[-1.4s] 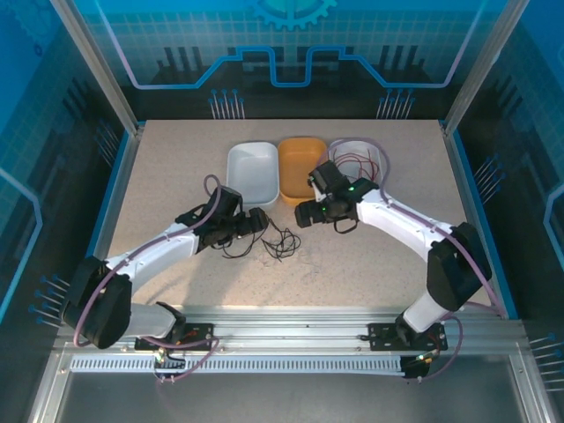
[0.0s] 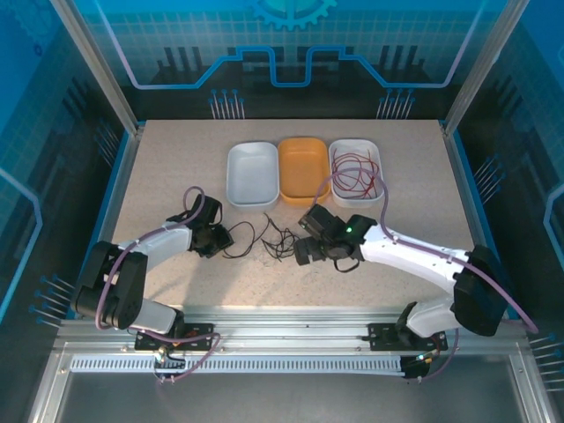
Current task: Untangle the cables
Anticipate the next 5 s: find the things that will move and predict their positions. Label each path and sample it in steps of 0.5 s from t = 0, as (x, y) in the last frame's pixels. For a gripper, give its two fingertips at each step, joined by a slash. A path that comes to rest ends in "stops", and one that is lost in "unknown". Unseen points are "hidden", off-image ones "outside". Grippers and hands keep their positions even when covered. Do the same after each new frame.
black cable: (245, 236) (241, 236) (237, 237) (235, 237) (241, 235) (250, 235) (258, 235) (257, 235) (257, 236) (254, 237) (251, 238)
black cable: (281, 240) (281, 240) (281, 240) (281, 239) (282, 237) (287, 235) (294, 236) (294, 238) (294, 241) (291, 242) (287, 241)
black cable: (283, 246) (282, 246) (282, 246) (281, 245) (283, 241) (289, 239) (295, 240) (296, 243) (297, 245) (295, 246) (291, 246)
white cable: (289, 253) (289, 253) (289, 253) (292, 250) (301, 229) (305, 207) (307, 194) (305, 193) (303, 193) (310, 186) (316, 167)
white cable: (278, 254) (278, 254) (278, 254) (280, 252) (290, 243) (300, 234) (306, 230) (305, 230) (304, 231) (301, 232) (296, 232)
white cable: (275, 252) (275, 252) (275, 252) (277, 251) (287, 245) (296, 238) (305, 235) (304, 236) (303, 236) (300, 237) (296, 237)
robot's left gripper: (220, 249)/(228, 245) (221, 248)/(221, 248) (211, 251)/(211, 251) (212, 251)/(214, 249) (222, 249)/(222, 249) (236, 248)/(238, 247) (235, 239)/(250, 231) (271, 214)/(284, 220) (292, 215)/(300, 224) (302, 210)/(302, 210) (290, 216)/(290, 216)
robot's right gripper: (304, 253)/(335, 245) (317, 270)/(336, 264) (313, 271)/(319, 269) (320, 247)/(320, 247) (324, 212)/(324, 212) (317, 186)/(317, 186) (318, 175)/(318, 175) (315, 173)/(316, 173) (312, 173)/(312, 173) (322, 170)/(322, 170) (344, 159)/(344, 159)

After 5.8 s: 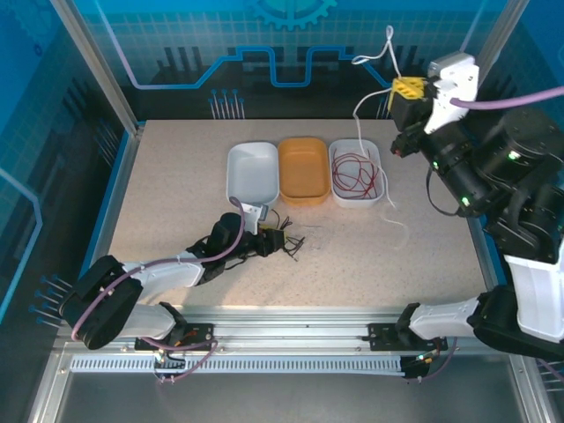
white cable: (373, 123) (308, 112) (293, 124) (298, 147) (303, 167) (304, 174) stops
robot's left gripper: (276, 232)/(285, 234) (272, 229)/(287, 233) (257, 222)/(280, 227) (251, 224)/(276, 228) (245, 227)/(271, 228) (246, 228)/(272, 228) (254, 229)/(280, 228) (268, 227)/(288, 226) (275, 235)/(282, 234) stops
robot's right gripper: (394, 84)/(394, 84) (333, 60)/(333, 60) (311, 80)/(311, 80) (310, 119)/(310, 119) (311, 164)/(319, 162) (330, 201)/(341, 199) (323, 243)/(341, 243) (318, 243)/(332, 243) (317, 229)/(328, 228) (317, 225)/(326, 222) (318, 234)/(327, 231)

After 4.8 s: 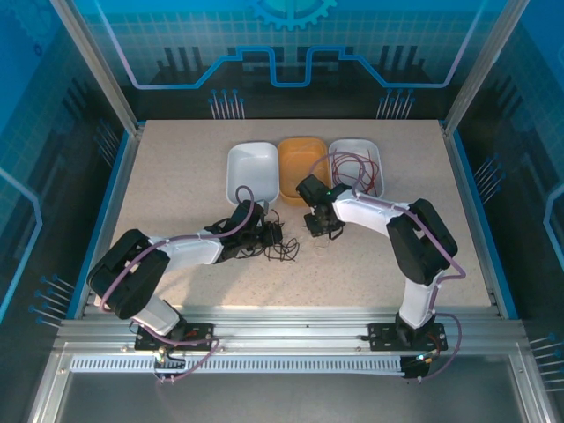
white cable: (316, 237) (316, 237) (316, 237) (316, 237) (316, 237) (316, 230) (317, 223) (319, 219) (321, 205) (325, 189) (359, 198)
white cable: (308, 236) (308, 236) (308, 236) (308, 236) (308, 236) (306, 233) (306, 229) (307, 226) (301, 219) (286, 207) (229, 220)
robot's left gripper: (274, 235)/(279, 234) (274, 236)/(280, 234) (270, 231)/(283, 229) (245, 224)/(269, 215) (232, 225)/(257, 215) (231, 226)/(256, 217) (255, 217)/(277, 218) (285, 215)/(298, 224) (297, 219)/(297, 219) (265, 219)/(265, 219) (210, 213)/(210, 213)
robot's right gripper: (317, 230)/(326, 227) (318, 232)/(324, 229) (320, 218)/(320, 218) (307, 232)/(317, 223) (298, 231)/(306, 222) (303, 218)/(303, 218) (308, 193)/(308, 193) (305, 192)/(305, 192) (305, 189)/(305, 189) (353, 174)/(353, 174) (371, 175)/(371, 175)

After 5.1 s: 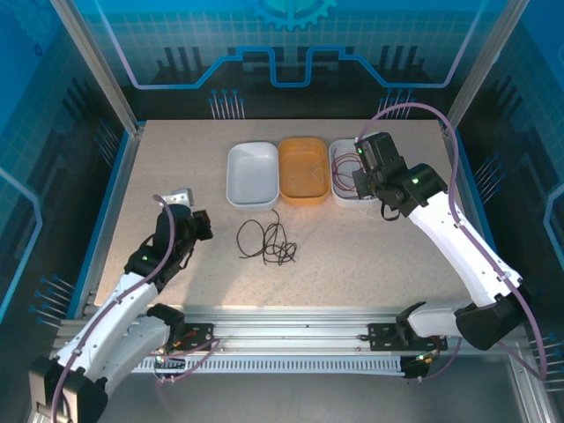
white cable: (367, 202) (346, 194) (330, 189) (314, 185) (304, 182) stops
white cable: (216, 224) (208, 212) (211, 208) (215, 204) (227, 195) (253, 179) (280, 163) (301, 155) (310, 163) (309, 167) (308, 169)
robot's left gripper: (203, 214)/(203, 214) (197, 212)/(197, 212) (202, 208)/(202, 208) (205, 204)/(205, 204) (211, 201)/(211, 201) (230, 183)/(230, 183) (265, 161)/(265, 161) (294, 146)/(294, 146) (302, 154)/(304, 154) (293, 159)/(301, 159) (278, 166)/(303, 165)
robot's right gripper: (371, 175)/(371, 175) (346, 172)/(346, 172) (309, 156)/(309, 156) (302, 161)/(314, 159) (314, 167)/(344, 162) (351, 180)/(381, 182) (380, 193)/(410, 202) (378, 190)/(408, 199) (383, 191)/(413, 202) (379, 195)/(412, 205) (363, 195)/(399, 199)

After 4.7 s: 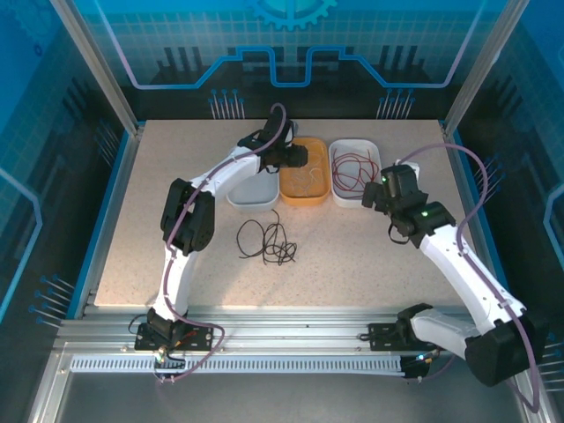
black cable: (256, 234) (256, 234) (256, 234) (256, 234) (256, 234) (253, 232) (245, 226) (238, 212) (233, 188) (243, 178) (254, 176)
robot's left gripper: (291, 159)/(303, 159) (269, 163)/(297, 161) (242, 187)/(271, 185) (221, 224)/(250, 218) (225, 242)/(239, 238) (229, 246)/(237, 244) (232, 242)/(232, 242) (207, 228)/(207, 228) (201, 195)/(201, 195) (227, 162)/(227, 162) (238, 173)/(244, 172)
robot's right gripper: (374, 191)/(409, 198) (354, 197)/(389, 199) (331, 207)/(365, 204) (302, 229)/(326, 225) (289, 248)/(319, 243) (289, 250)/(320, 245) (290, 248)/(321, 244) (291, 249)/(321, 246) (289, 244)/(320, 241) stops

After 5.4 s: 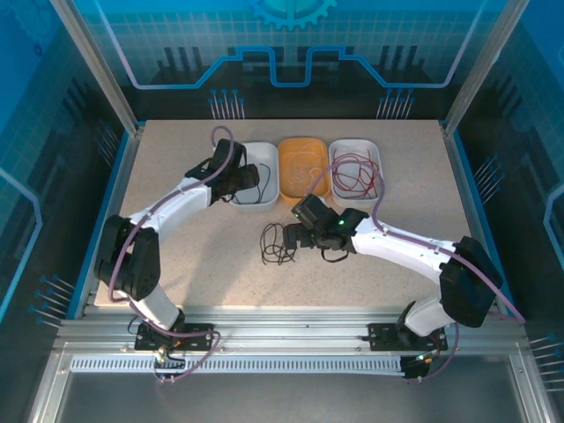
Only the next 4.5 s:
black cable: (274, 243) (274, 243) (274, 243) (270, 239) (261, 226) (262, 204) (267, 194) (271, 196) (276, 200) (274, 201)
black cable: (279, 252) (279, 252) (279, 252) (275, 249) (266, 238) (270, 222) (277, 217) (281, 220) stops
robot's left gripper: (236, 180)/(252, 176) (257, 231)/(271, 232) (259, 243)/(262, 243) (257, 235)/(257, 235) (251, 218)/(251, 218) (252, 198)/(252, 198) (254, 183)/(254, 183) (276, 198)/(276, 198) (271, 192)/(271, 192) (269, 190)/(269, 190)
robot's right gripper: (292, 238)/(323, 235) (295, 236)/(327, 234) (294, 237)/(325, 236) (287, 242)/(312, 241) (286, 240)/(312, 238) (282, 229)/(308, 226) (284, 231)/(311, 228) (300, 235)/(323, 231) (292, 245)/(310, 240) (281, 248)/(300, 235)

